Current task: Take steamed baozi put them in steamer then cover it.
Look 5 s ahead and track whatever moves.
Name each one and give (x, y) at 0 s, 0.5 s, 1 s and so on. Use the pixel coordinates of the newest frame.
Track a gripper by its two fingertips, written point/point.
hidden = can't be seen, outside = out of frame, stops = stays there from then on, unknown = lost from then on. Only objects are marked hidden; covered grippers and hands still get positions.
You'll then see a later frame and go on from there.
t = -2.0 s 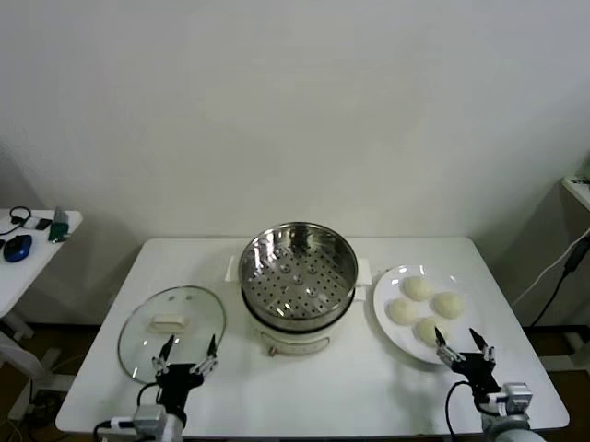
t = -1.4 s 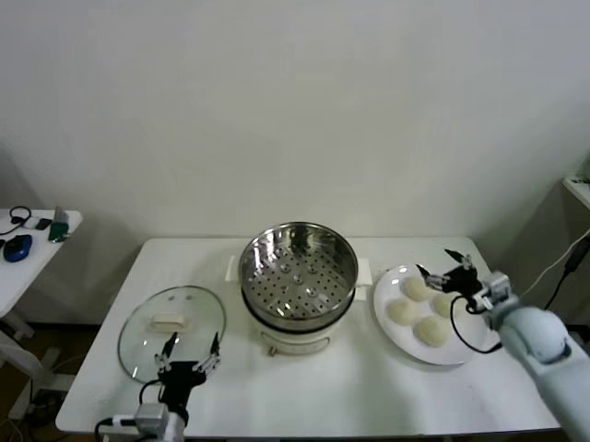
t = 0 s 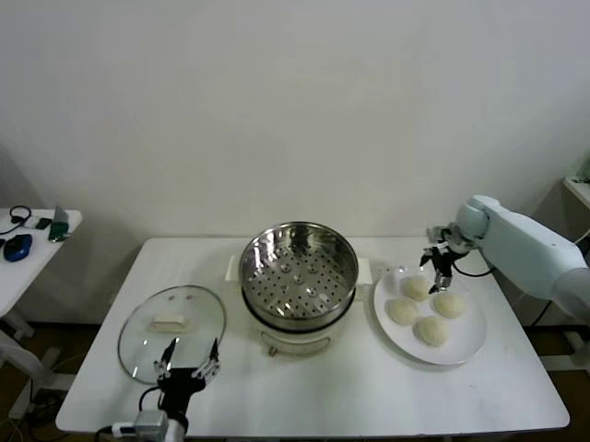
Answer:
white baozi: (417, 287) (415, 286) (412, 278) (375, 227) (319, 229) (308, 244) (298, 255) stops
robot's right gripper: (422, 270)/(430, 297) (421, 278)/(427, 299) (415, 256)/(423, 276) (352, 205)/(370, 221) (303, 238)/(326, 245) (293, 246)/(315, 251) (288, 247)/(318, 255) (329, 215)/(359, 233) (405, 250)/(422, 281) (414, 285)/(424, 317) (404, 294)/(412, 323)

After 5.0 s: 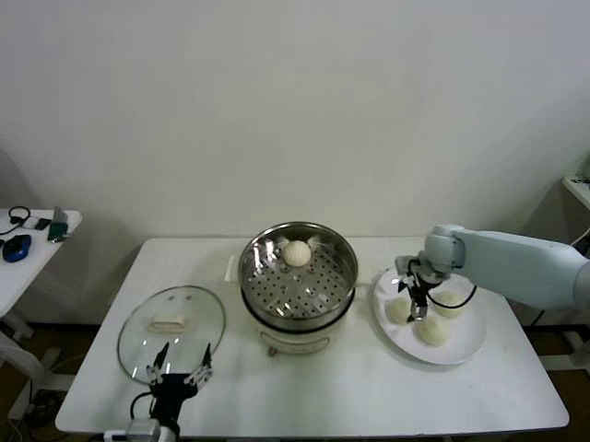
white baozi: (402, 311) (402, 295) (389, 272) (323, 217) (274, 257) (270, 275) stops
robot's right gripper: (404, 294)/(412, 323) (403, 296)/(409, 320) (396, 243)/(404, 267) (313, 211)/(322, 237) (275, 249)/(285, 273) (270, 262)/(279, 287) (282, 246)/(294, 276) (390, 249)/(404, 281) (435, 300)/(448, 333) (439, 313)/(450, 345) (435, 317)/(443, 345)

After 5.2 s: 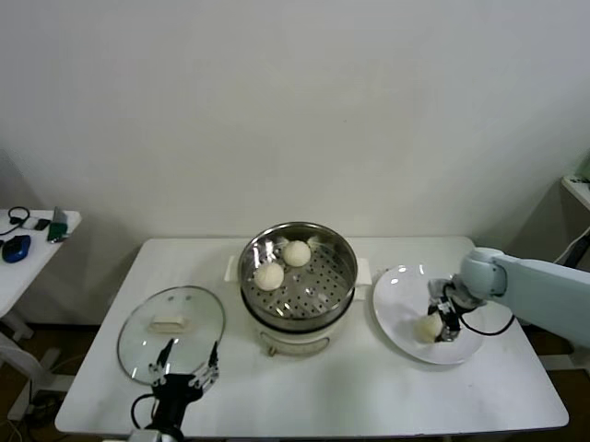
white baozi: (429, 329) (418, 286) (356, 263) (308, 269) (300, 297) (296, 301) stops
white baozi: hidden (448, 305) (448, 305) (448, 305) (448, 305) (448, 305) (448, 305) (448, 305) (448, 305) (447, 304) (443, 291)
robot's left gripper: (175, 336)/(217, 338) (175, 336)/(217, 339) (176, 336)/(219, 338) (174, 339)/(217, 341) (174, 340)/(217, 342) (175, 339)/(218, 342) (177, 338)/(220, 341) (175, 343)/(218, 345) (174, 350)/(217, 351) stops
robot's right gripper: (433, 317)/(440, 342) (420, 278)/(430, 302) (339, 222)/(361, 242) (292, 271)/(320, 279) (291, 296)/(318, 299) (290, 290)/(326, 296) (361, 230)/(392, 252) (445, 251)/(464, 282) (458, 280)/(472, 310) (449, 288)/(460, 317) (450, 291)/(459, 313)

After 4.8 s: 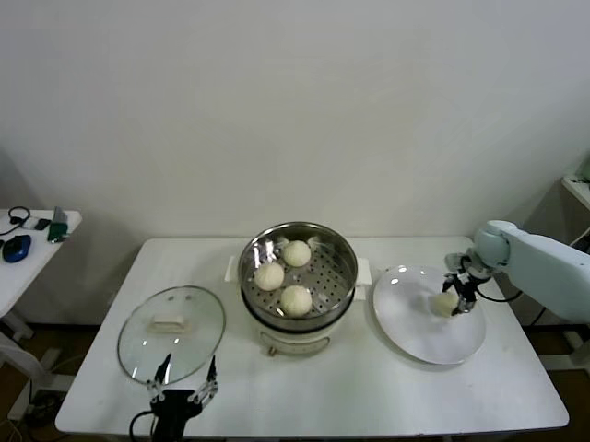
white baozi: (446, 304) (438, 272) (382, 229) (338, 247) (326, 266) (322, 275) stops
robot's left gripper: (173, 351)/(215, 352) (174, 348)/(217, 350) (176, 342)/(219, 345) (175, 343)/(218, 345) (174, 343)/(218, 345) (172, 342)/(216, 344) (169, 337)/(213, 339) (170, 326)/(213, 331) (162, 311)/(206, 320) (139, 299)/(172, 317) (152, 310)/(167, 329)
robot's right gripper: (449, 293)/(458, 316) (443, 266)/(452, 288) (383, 210)/(393, 234) (334, 237)/(343, 261) (327, 258)/(336, 281) (322, 257)/(335, 288) (332, 209)/(334, 243) (388, 189)/(369, 217) (427, 222)/(398, 242) (446, 315)/(414, 326) (450, 348)/(416, 354)

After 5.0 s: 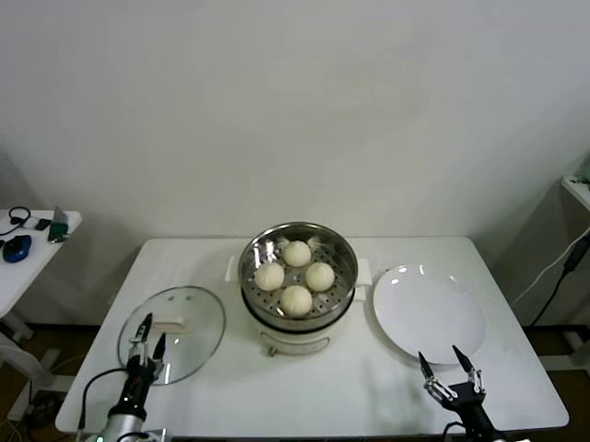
glass lid with white handle: (171, 334) (171, 334) (171, 334) (171, 334) (169, 335) (177, 302) (184, 268) (254, 265) (296, 264) (300, 267) (299, 269)
robot's left gripper: (152, 310)/(167, 329) (157, 311)/(167, 329) (158, 301)/(167, 319) (163, 305)/(167, 313) (164, 308)/(165, 310) (142, 272)/(143, 274) (167, 235)/(169, 238) (236, 231)/(237, 233) (296, 230)/(297, 233) (299, 234)/(299, 236) (294, 236)/(294, 238)
robot's right gripper: (450, 348)/(416, 354) (451, 362)/(415, 366) (452, 368)/(416, 371) (447, 371)/(411, 374) (448, 369)/(411, 372) (451, 365)/(414, 369) (451, 359)/(413, 364) (456, 355)/(418, 360) (468, 356)/(429, 360) (471, 359)/(432, 362) (472, 360)/(433, 364)

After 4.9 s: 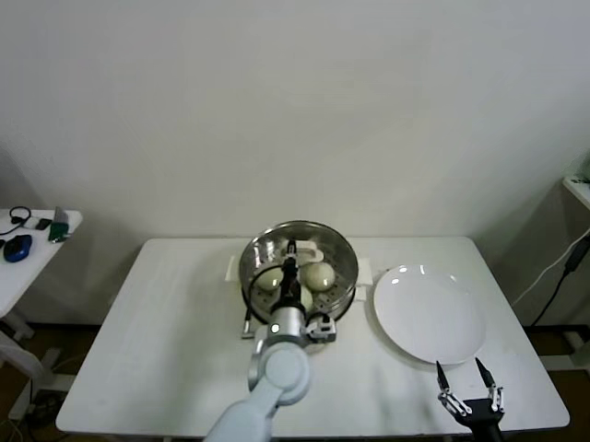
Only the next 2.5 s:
robot's left gripper: (295, 235)/(295, 237) (297, 237)/(297, 240) (297, 239)/(297, 242) (287, 232)/(293, 250) (237, 235)/(270, 259) (177, 291)/(217, 300)
robot's right gripper: (472, 360)/(433, 364) (471, 361)/(432, 364) (469, 360)/(430, 363) (474, 357)/(434, 359) (471, 352)/(432, 354) (465, 344)/(427, 347)

